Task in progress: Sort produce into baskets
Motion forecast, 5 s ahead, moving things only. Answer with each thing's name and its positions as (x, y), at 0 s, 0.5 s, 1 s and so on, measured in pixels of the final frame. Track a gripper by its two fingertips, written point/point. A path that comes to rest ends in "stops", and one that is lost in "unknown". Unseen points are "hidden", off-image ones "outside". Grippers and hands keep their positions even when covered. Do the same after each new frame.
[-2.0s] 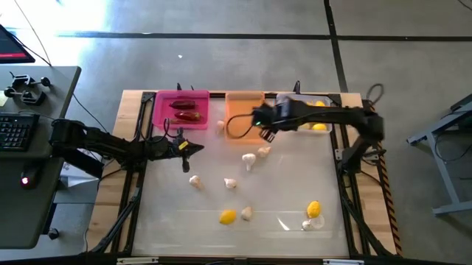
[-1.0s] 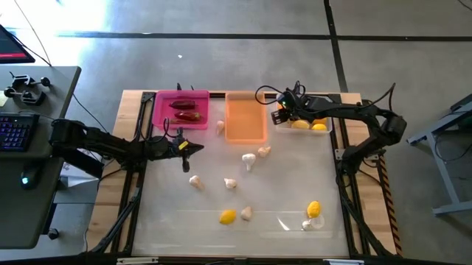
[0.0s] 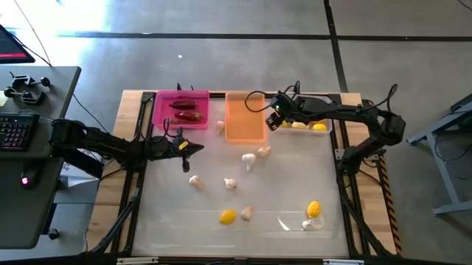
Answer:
yellow lemon: (228, 216) (228, 216) (228, 216) (228, 216) (228, 216) (228, 216) (228, 216) (228, 216) (228, 216) (228, 201) (228, 186)
robot's left gripper: (204, 147)/(204, 147) (204, 147)/(204, 147) (206, 148)/(206, 148) (212, 155)/(212, 155) (212, 165)/(212, 166) (217, 185)/(216, 192) (224, 203)/(224, 211) (222, 210)/(224, 225) (224, 207)/(226, 221) (224, 201)/(225, 211) (223, 187)/(223, 192)
robot's right gripper: (274, 116)/(282, 111) (260, 124)/(262, 121) (258, 140)/(258, 140) (258, 143)/(258, 143) (258, 137)/(258, 137) stops

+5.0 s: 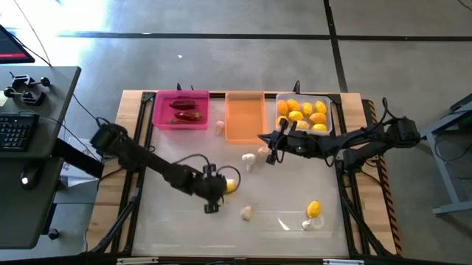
yellow lemon: (228, 186) (223, 170) (225, 155) (225, 157) (225, 159) (225, 160) (232, 147) hidden hidden hidden hidden
robot's left gripper: (223, 187)/(223, 192) (221, 172)/(221, 176) (224, 158)/(224, 162) (225, 159)/(225, 162) (225, 162)/(224, 165) (224, 164)/(224, 167) (226, 156)/(225, 162) (225, 148)/(226, 157) stops
robot's right gripper: (258, 136)/(258, 136) (257, 130)/(257, 130) (252, 148)/(252, 141) (240, 156)/(239, 143) (234, 163)/(231, 150) (227, 166)/(223, 154) (228, 158)/(226, 149) (261, 125)/(264, 117) (284, 110)/(289, 105) (284, 116)/(288, 111) (281, 118)/(288, 107)

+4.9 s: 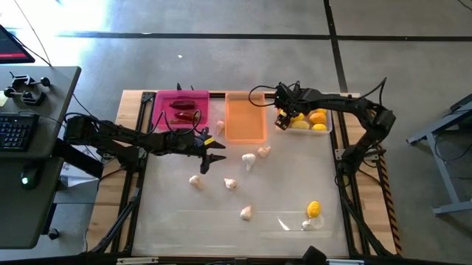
robot's right gripper: (283, 119)/(290, 109) (286, 114)/(291, 107) (287, 115)/(287, 114) (283, 113)/(283, 113) (284, 125)/(284, 125) (287, 157)/(287, 157) (301, 177)/(301, 177) (306, 185)/(306, 184) (302, 192)/(304, 184) (313, 201)/(318, 193) (314, 214)/(320, 202)

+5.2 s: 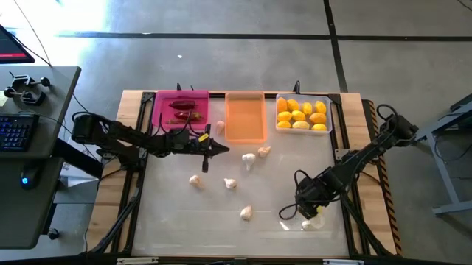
yellow lemon: hidden hidden (313, 209) (311, 198) (310, 188) hidden hidden hidden (293, 113) stops
robot's right gripper: (311, 214)/(322, 204) (308, 209)/(323, 204) (308, 214)/(322, 208) (312, 212)/(317, 208) (313, 197)/(317, 193) (302, 156)/(304, 151) (310, 115)/(314, 111) (306, 114)/(310, 111) (305, 119)/(310, 115) (301, 122)/(309, 114) (293, 115)/(301, 110)

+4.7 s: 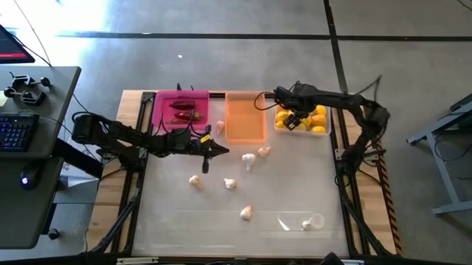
robot's left gripper: (229, 151)/(229, 151) (227, 139)/(227, 139) (223, 135)/(223, 135) (225, 137)/(225, 137) (226, 134)/(226, 134) (226, 135)/(226, 135) (225, 122)/(225, 122) (222, 134)/(222, 134) (215, 122)/(215, 123) (219, 121)/(220, 127) (218, 117)/(221, 124)
robot's right gripper: (299, 121)/(306, 113) (288, 116)/(295, 111) (295, 135)/(296, 134) (311, 138)/(311, 138) (310, 131)/(310, 131) (306, 129)/(306, 129) (301, 132)/(301, 132) (283, 130)/(283, 130) (276, 127)/(276, 127) (272, 122)/(272, 122) (270, 119)/(270, 119)

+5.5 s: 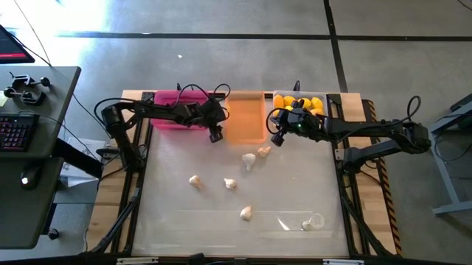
garlic bulb: (220, 127) hidden hidden (232, 129) (237, 127) (237, 129) (238, 131) stops
robot's left gripper: (219, 120)/(221, 127) (219, 126)/(220, 130) (218, 131)/(218, 134) (231, 124)/(232, 127) (241, 121)/(242, 124) (239, 121)/(240, 124) (240, 125)/(240, 130) (236, 129)/(236, 135) (237, 130)/(237, 130) (218, 146)/(218, 146) (212, 148)/(212, 149)
robot's right gripper: (270, 119)/(270, 119) (270, 119)/(270, 119) (270, 119)/(270, 119) (270, 118)/(270, 118) (270, 118)/(270, 118) (270, 118)/(270, 118) (270, 118)/(270, 118) (270, 118)/(270, 118) (270, 119)/(270, 119) (271, 121)/(271, 121) (256, 137)/(256, 137)

